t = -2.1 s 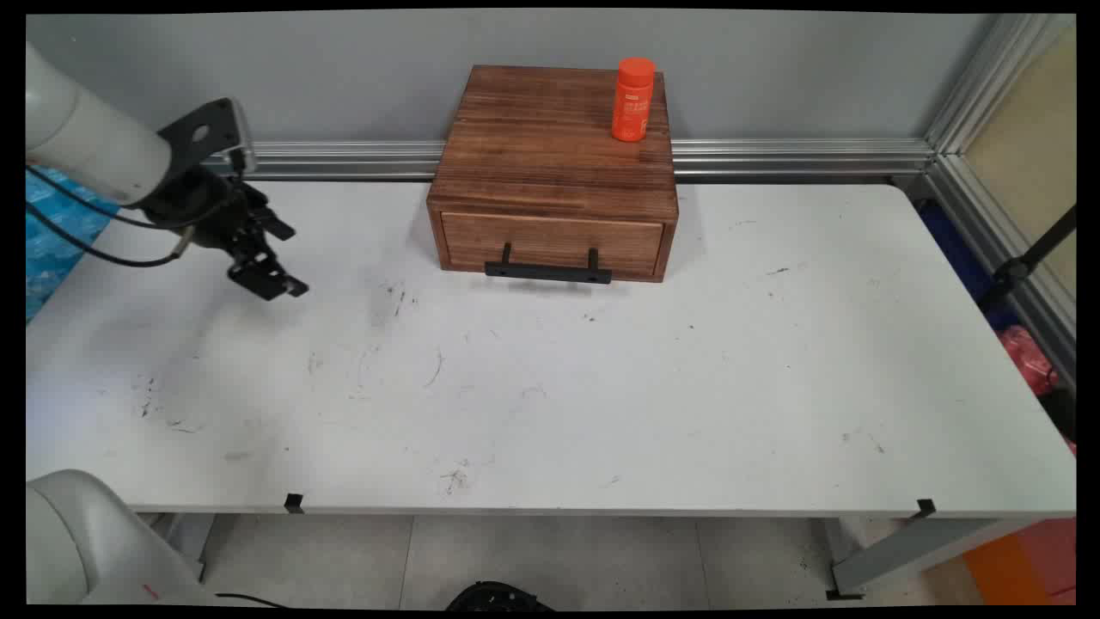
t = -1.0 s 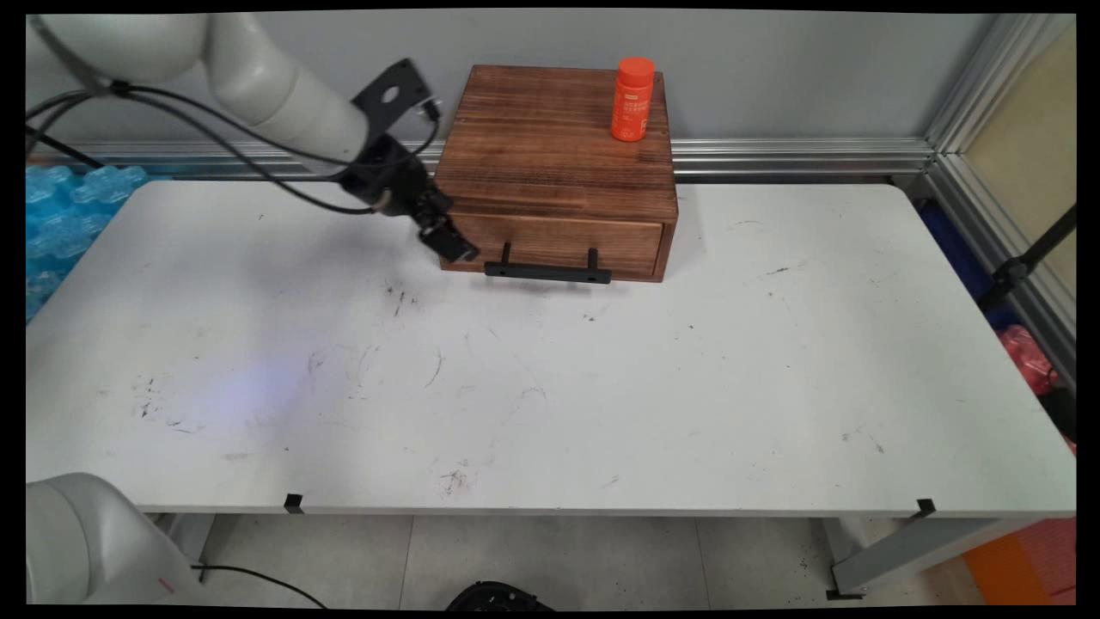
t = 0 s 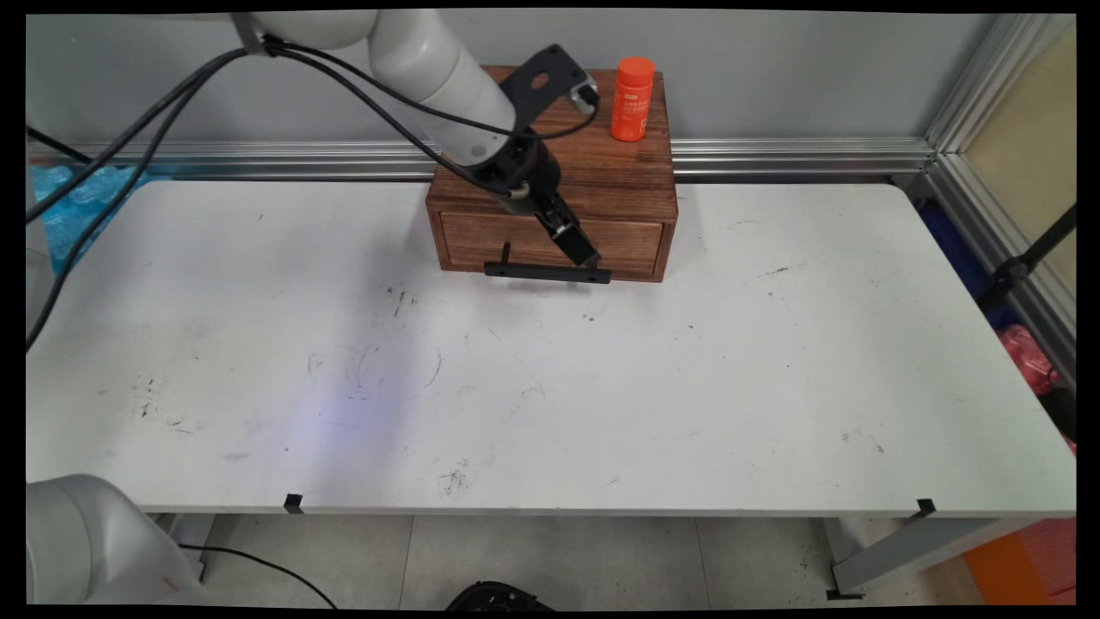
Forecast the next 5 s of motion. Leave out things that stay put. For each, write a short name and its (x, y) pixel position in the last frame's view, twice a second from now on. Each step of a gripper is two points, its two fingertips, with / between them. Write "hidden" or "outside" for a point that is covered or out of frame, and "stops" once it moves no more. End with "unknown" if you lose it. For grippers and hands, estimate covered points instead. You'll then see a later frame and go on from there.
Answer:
black robot gripper: (567, 213)/(596, 260) (581, 230)/(603, 279) (574, 243)/(590, 295) (561, 257)/(575, 312) (553, 262)/(564, 319) (546, 265)/(557, 325) (543, 268)/(552, 328) (542, 270)/(550, 332) (541, 275)/(550, 337) (543, 281)/(552, 345) (547, 291)/(555, 354)

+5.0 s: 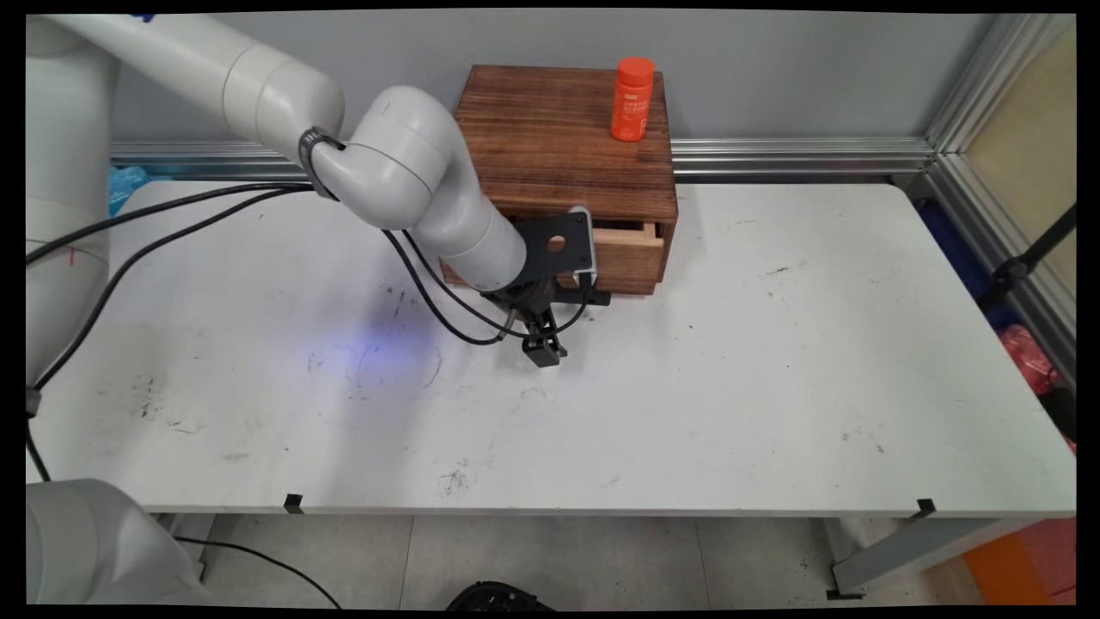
wooden drawer with black handle: (555, 199) (555, 206) (555, 216) (553, 227) (552, 238) (551, 250) (550, 261) (549, 270) (548, 279) stops
orange and green snack packet: hidden hidden (506, 225) (503, 236) (500, 248) (497, 260) (495, 271) (493, 281) (491, 289) stops
blue wrapped roll: hidden hidden (584, 223) (584, 234) (583, 245) (582, 257) (581, 268) (581, 277) (581, 286) stops
black robot gripper: (547, 291)/(555, 354) (547, 301)/(555, 365) (546, 314)/(555, 380) (545, 329)/(553, 398) (544, 345)/(553, 417) (542, 362)/(552, 436) (539, 378)/(549, 454) (533, 391)/(541, 468) (526, 403)/(533, 480) (516, 407)/(521, 484) (510, 407)/(515, 483)

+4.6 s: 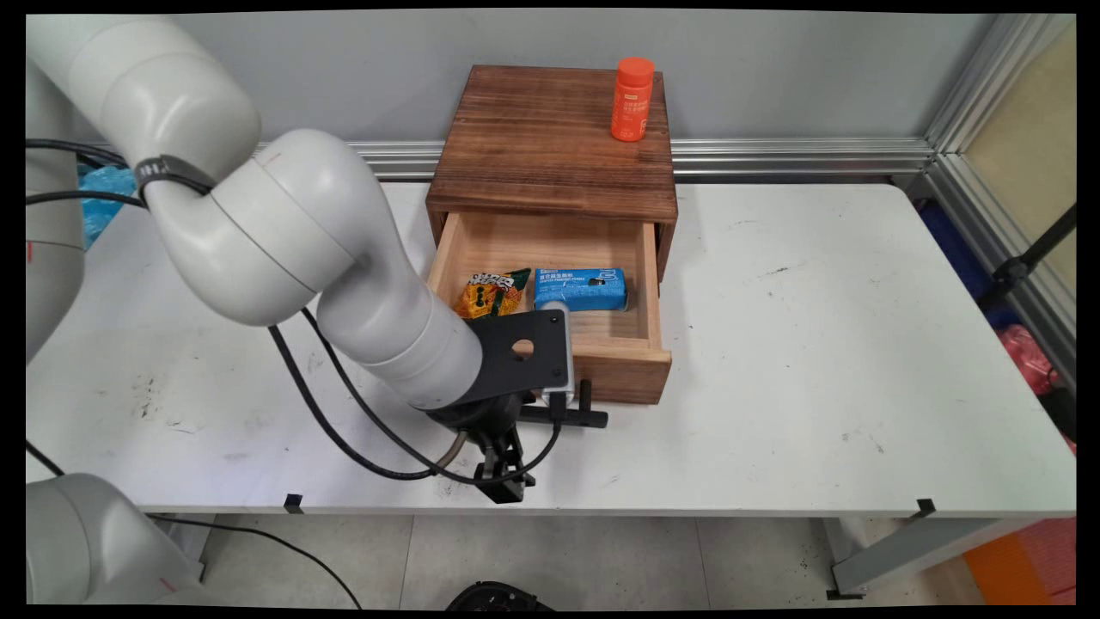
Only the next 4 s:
wooden drawer with black handle: (548, 284) (548, 284) (548, 284) (548, 284) (548, 286) (548, 291) (548, 299) (546, 308) (545, 316)
orange and green snack packet: (490, 294) (490, 294) (490, 294) (490, 294) (489, 297) (488, 304) (487, 312) (484, 321) (481, 328)
blue wrapped roll: (581, 289) (581, 289) (581, 289) (581, 289) (581, 292) (581, 298) (580, 305) (579, 314) (577, 320)
black robot gripper: (514, 407)/(519, 485) (509, 407)/(514, 483) (504, 406)/(509, 482) (501, 407)/(506, 486) (501, 410)/(506, 491) (504, 419)/(509, 502) (505, 432)/(510, 517) (502, 444)/(507, 531) (498, 454)/(504, 543)

